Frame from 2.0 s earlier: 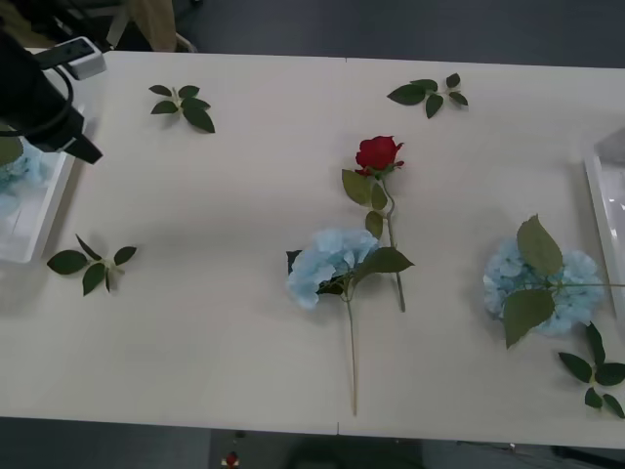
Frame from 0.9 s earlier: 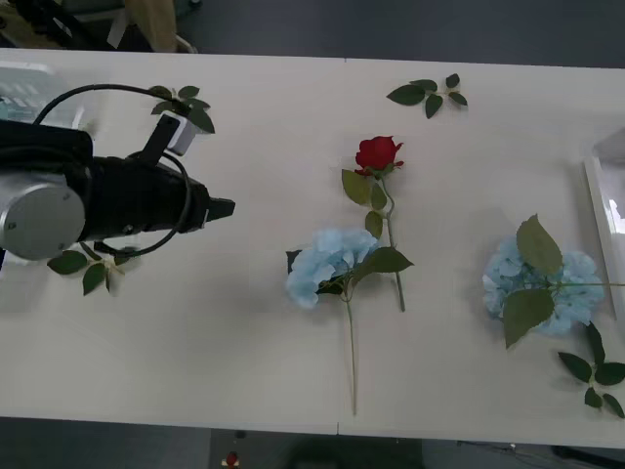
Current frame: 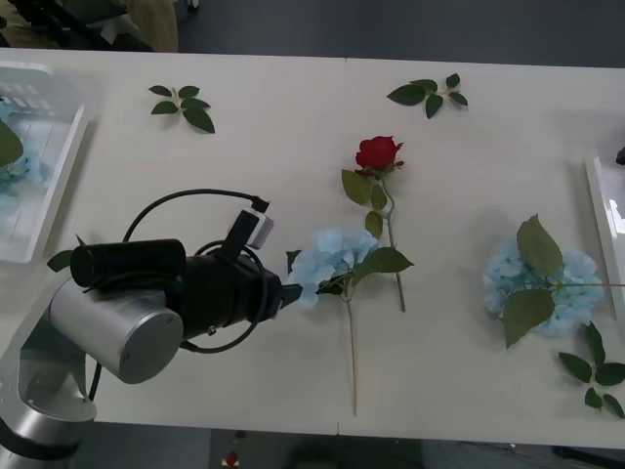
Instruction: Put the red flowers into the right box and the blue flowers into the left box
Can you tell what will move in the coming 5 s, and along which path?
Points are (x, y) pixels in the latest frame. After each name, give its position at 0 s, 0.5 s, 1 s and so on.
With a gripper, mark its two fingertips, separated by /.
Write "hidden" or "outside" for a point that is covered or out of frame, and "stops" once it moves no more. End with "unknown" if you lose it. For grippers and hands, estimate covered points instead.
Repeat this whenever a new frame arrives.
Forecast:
blue hydrangea: (343, 274) (343, 274) (348, 272) (353, 270) (359, 268) (367, 266) (347, 266) (310, 267) (282, 267) stops
left gripper: (301, 292)/(297, 289) (339, 331)/(322, 320) (347, 325)/(326, 313) (355, 318)/(330, 305) (359, 311)/(336, 299) (359, 302)/(346, 295) (333, 295)/(325, 290) (290, 289)/(283, 283) (256, 280)/(249, 274) (251, 288)/(235, 260) (240, 305)/(209, 264)
right gripper: (618, 161)/(623, 164) (597, 182)/(623, 193) (576, 199)/(613, 210) (555, 216)/(603, 226) (537, 232)/(590, 241) (524, 248)/(575, 254) (520, 265)/(571, 269) (524, 283)/(575, 285) (525, 295)/(577, 295) (529, 305)/(575, 303) (549, 307)/(560, 306)

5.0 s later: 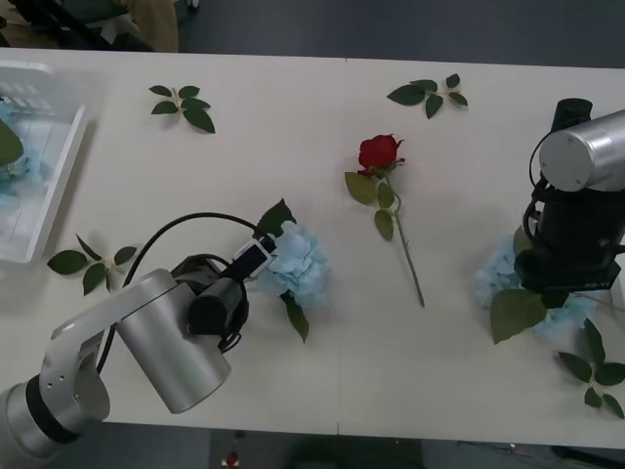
blue hydrangea: (282, 270) (282, 272) (282, 268) (205, 224) (128, 180) (51, 137) hidden hidden hidden hidden hidden
blue hydrangea: (537, 286) (540, 284) (584, 278) (576, 238) (568, 198) (560, 158) (519, 111) (458, 89) (396, 76) (345, 76) (302, 70)
left gripper: (240, 305)/(209, 264) (246, 303)/(225, 268) (251, 282)/(244, 273) (169, 243)/(163, 235) (88, 204)/(82, 196) (6, 164)/(1, 158) outside outside outside outside (44, 186)/(23, 166)
right gripper: (549, 307)/(560, 306) (552, 303)/(562, 303) (603, 295)/(611, 297) (587, 268)/(594, 268) (570, 242)/(577, 240) (554, 215)/(560, 211) (500, 176)/(507, 171) (432, 151)/(438, 147) (370, 133)/(376, 129) (324, 130)/(331, 126) (286, 123)/(293, 119)

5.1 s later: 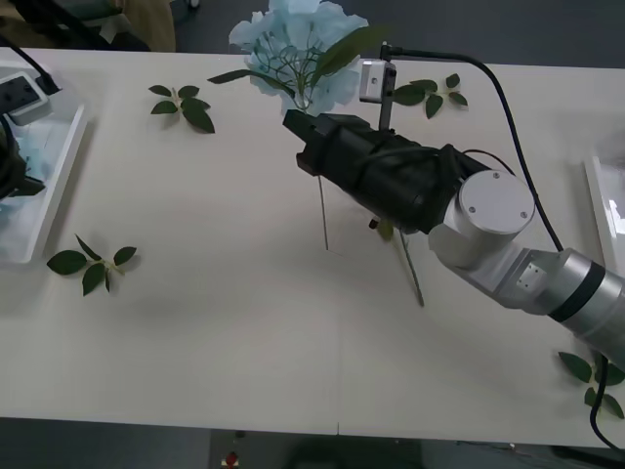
blue hydrangea: (300, 66) (290, 54) (264, 65) (262, 67) (262, 68) (261, 68) (256, 68) (219, 73) (108, 121) (12, 141) hidden
left gripper: (44, 186)/(23, 166) (191, 225)/(154, 182) (266, 212)/(234, 185) (281, 205)/(256, 185) (292, 199)/(275, 185) (298, 193)/(287, 185) (287, 190)/(283, 186) (234, 194)/(230, 191) (97, 233)/(94, 229) outside outside
right gripper: (285, 119)/(291, 116) (276, 107)/(282, 104) (250, 117)/(256, 113) (249, 118)/(255, 115) (250, 119)/(256, 116) (250, 120)/(257, 117) (245, 121)/(257, 119) (220, 129)/(255, 138) (223, 139)/(257, 147) (301, 171)/(328, 173) (386, 138)/(403, 132)

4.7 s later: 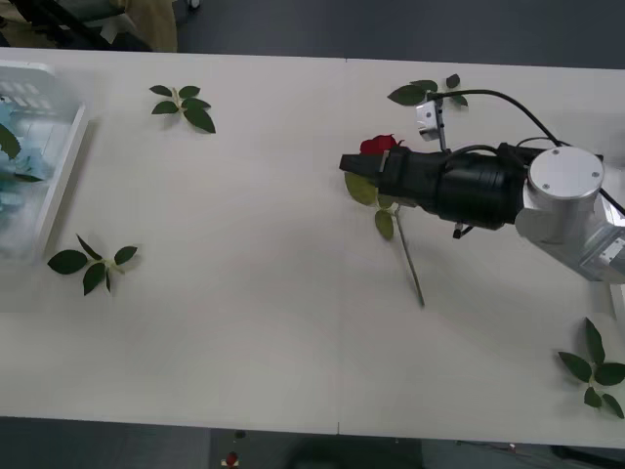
blue hydrangea: (3, 174) hidden (2, 207) (12, 213) (15, 215) (15, 215) (15, 215) (15, 215) (15, 215) hidden hidden
red rose: (381, 195) (381, 195) (381, 195) (381, 195) (381, 195) (381, 195) (381, 195) (381, 195) (380, 197) (377, 198) (419, 180)
left gripper: outside outside outside outside outside outside (70, 236)/(56, 178) (175, 213)/(153, 162) (233, 190)/(208, 149) (265, 192)/(236, 149) (267, 213)/(235, 162)
right gripper: (340, 162)/(363, 163) (426, 117)/(437, 106) (414, 156)/(431, 138) (387, 180)/(404, 156) (369, 182)/(389, 156) (371, 189)/(393, 162) (361, 197)/(388, 170) (359, 200)/(388, 174) (362, 200)/(386, 179) (370, 196)/(382, 184) (419, 174)/(425, 167)

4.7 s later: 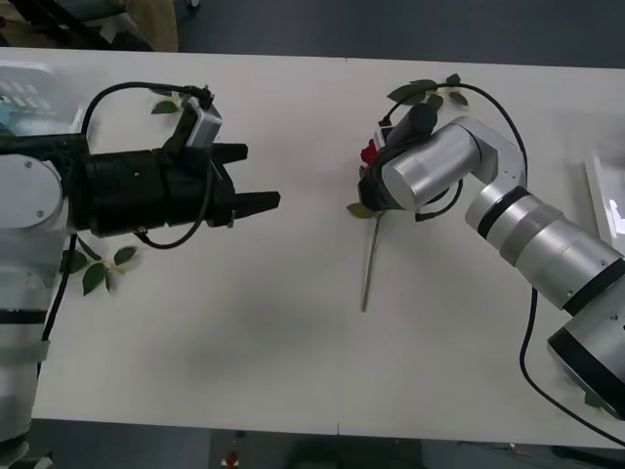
red rose: (375, 198) (448, 168) (520, 137) hidden hidden hidden hidden hidden hidden hidden (620, 205)
left gripper: (279, 199)/(247, 151) (259, 222)/(227, 169) (238, 244)/(207, 186) (250, 236)/(216, 181) (262, 229)/(225, 177) (268, 234)/(231, 181) stops
right gripper: (373, 193)/(380, 187) (449, 161)/(456, 154) (525, 129)/(531, 122) outside outside outside outside outside outside outside outside

